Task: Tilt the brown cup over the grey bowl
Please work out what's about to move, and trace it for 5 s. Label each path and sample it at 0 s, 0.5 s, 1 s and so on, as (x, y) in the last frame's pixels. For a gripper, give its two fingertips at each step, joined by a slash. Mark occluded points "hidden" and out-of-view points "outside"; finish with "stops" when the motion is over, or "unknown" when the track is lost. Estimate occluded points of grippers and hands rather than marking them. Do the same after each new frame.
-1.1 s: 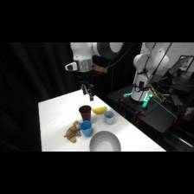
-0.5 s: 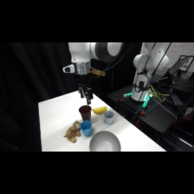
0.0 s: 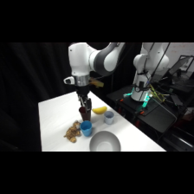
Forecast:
brown cup: (85, 114) (85, 114) (85, 114) (84, 109) (86, 103) (103, 118) (119, 128) (126, 128) (137, 126) (104, 117) (89, 110)
gripper: (82, 105)/(87, 112) (85, 112)/(89, 118) (87, 116)/(87, 116) (85, 111)/(85, 111) (85, 98)/(86, 99) (109, 114)/(110, 114) (123, 123)/(124, 122) (125, 119)/(126, 118) (131, 117)/(132, 116) (102, 110)/(103, 110) (86, 99)/(86, 99)

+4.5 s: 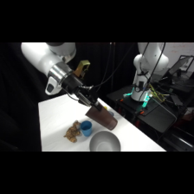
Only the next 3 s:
brown cup: (102, 116) (88, 109) (77, 104) (80, 106) (83, 107) (85, 109) (84, 110)
gripper: (100, 109)/(101, 109) (85, 99)/(85, 99) (78, 101)/(78, 101) (82, 103)/(82, 104) (85, 107)/(85, 108) (83, 108)/(83, 109) (82, 102)/(81, 109)

